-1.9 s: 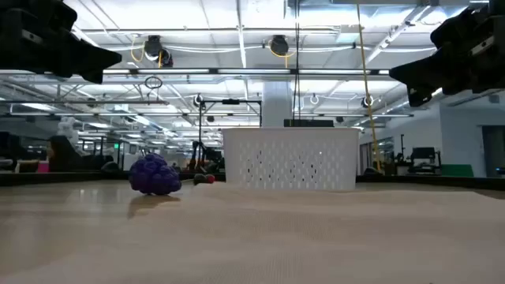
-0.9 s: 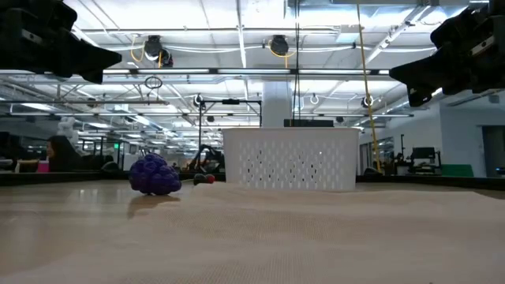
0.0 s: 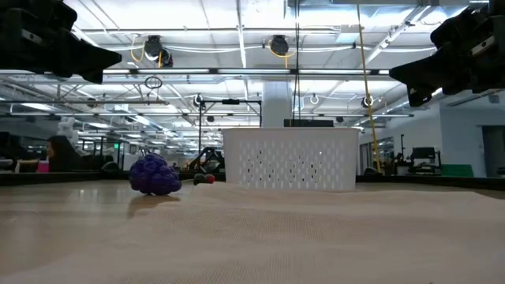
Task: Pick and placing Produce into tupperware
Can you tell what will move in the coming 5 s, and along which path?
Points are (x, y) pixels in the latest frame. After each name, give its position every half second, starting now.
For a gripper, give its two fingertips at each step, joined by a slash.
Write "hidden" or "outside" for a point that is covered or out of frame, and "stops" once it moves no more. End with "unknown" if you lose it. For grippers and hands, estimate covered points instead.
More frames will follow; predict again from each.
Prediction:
robot's left gripper: (120, 58)/(118, 57) (120, 58)/(118, 57) (120, 58)/(118, 57) (120, 58)/(118, 57) (120, 58)/(118, 57) (120, 57)/(118, 57) (122, 58)/(120, 57) (125, 57)/(124, 56) (134, 70)/(133, 69) (132, 58)/(130, 57) (137, 50)/(136, 49)
robot's right gripper: (391, 85)/(391, 85) (391, 85)/(391, 85) (391, 85)/(391, 85) (391, 85)/(391, 85) (391, 85)/(391, 85) (391, 84)/(391, 84) (389, 67)/(389, 67) (389, 65)/(389, 65) (390, 56)/(390, 56) (396, 52)/(396, 52) (397, 51)/(397, 51)

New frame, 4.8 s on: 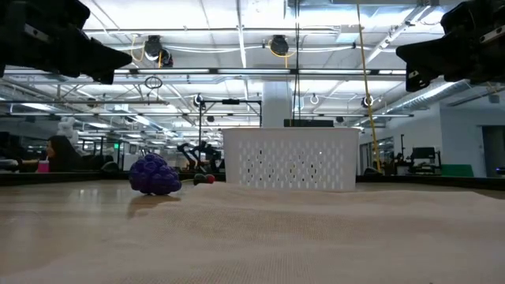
robot's left gripper: (131, 59)/(129, 58) (154, 36)/(153, 35) (182, 25)/(181, 23) (183, 33)/(182, 32) (166, 66)/(165, 65) (167, 90)/(166, 90) (169, 87)/(166, 84) (173, 92)/(161, 78) (186, 93)/(170, 76) (189, 120)/(173, 108) (186, 138)/(167, 126)
robot's right gripper: (397, 51)/(397, 51) (397, 49)/(397, 49) (397, 50)/(397, 50) (397, 55)/(397, 55) (397, 56)/(397, 56) (397, 57)/(397, 57) (397, 58)/(397, 58) (397, 58)/(397, 58) (397, 58)/(397, 58) (397, 58)/(397, 58) (391, 65)/(391, 65)

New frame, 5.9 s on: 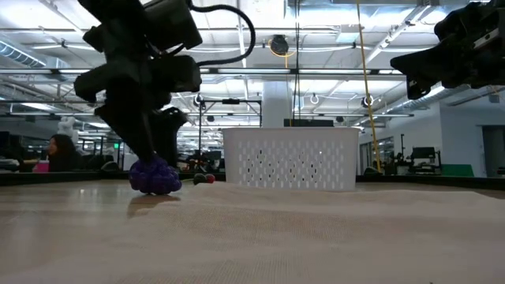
purple toy grapes: (155, 174) (155, 174) (157, 174) (166, 159) (178, 134) (189, 94) (186, 69) (185, 52) (186, 50) (187, 48) (205, 49)
robot's left gripper: (177, 171)/(154, 168) (175, 185)/(151, 185) (176, 187)/(153, 191) (173, 186)/(159, 188) (185, 155)/(170, 153) (200, 102)/(188, 99) (195, 88)/(185, 84) (189, 61)/(183, 55) (176, 51)/(171, 46) (177, 51)/(173, 45) (209, 68)/(207, 61)

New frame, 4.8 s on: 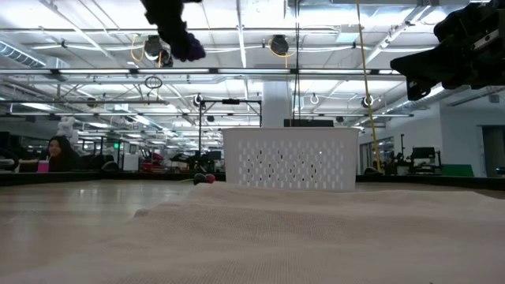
purple toy grapes: (188, 47) (232, 52) (255, 75) (273, 96) (275, 104) (277, 113) (277, 126) (275, 145) (272, 161) stops
robot's left gripper: (194, 60)/(192, 54) (237, 62)/(235, 55) (265, 90)/(262, 85) (285, 99)/(282, 95) (285, 99)/(285, 94) (279, 116)/(276, 111) (281, 136)/(280, 134) (280, 150)/(281, 149) (275, 166)/(277, 167) stops

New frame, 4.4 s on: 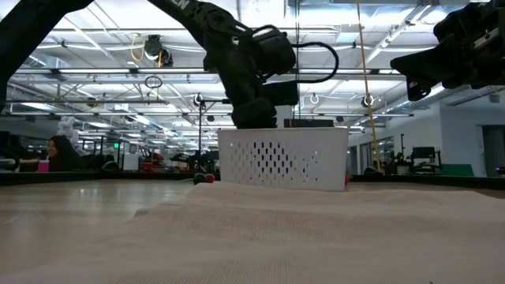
purple toy grapes: (275, 160) (275, 160) (272, 156) (268, 160) (268, 168) stops
robot's left gripper: (280, 166)/(278, 168) (280, 166)/(280, 167) (271, 166)/(271, 166) (264, 162)/(265, 163) (273, 176)/(273, 178) (272, 177)/(272, 178) (273, 169)/(273, 171) (281, 113)/(282, 116) (262, 120)/(264, 121) (256, 126)/(257, 129) (251, 141)/(251, 144)

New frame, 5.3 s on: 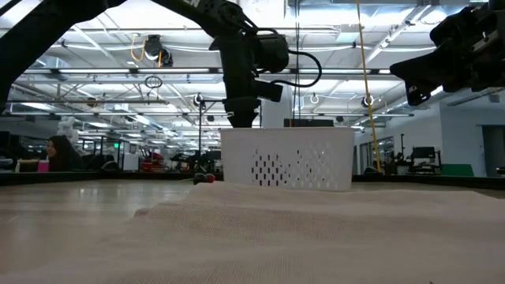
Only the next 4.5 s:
white perforated plastic basket: (287, 159) (292, 159) (297, 159) stops
robot's left gripper: (250, 146)/(249, 150) (250, 146)/(250, 150) (250, 146)/(248, 150) (258, 110)/(258, 113) (264, 72)/(264, 71) (266, 71)/(266, 70) (257, 55)/(257, 55) (229, 3)/(229, 3) outside outside

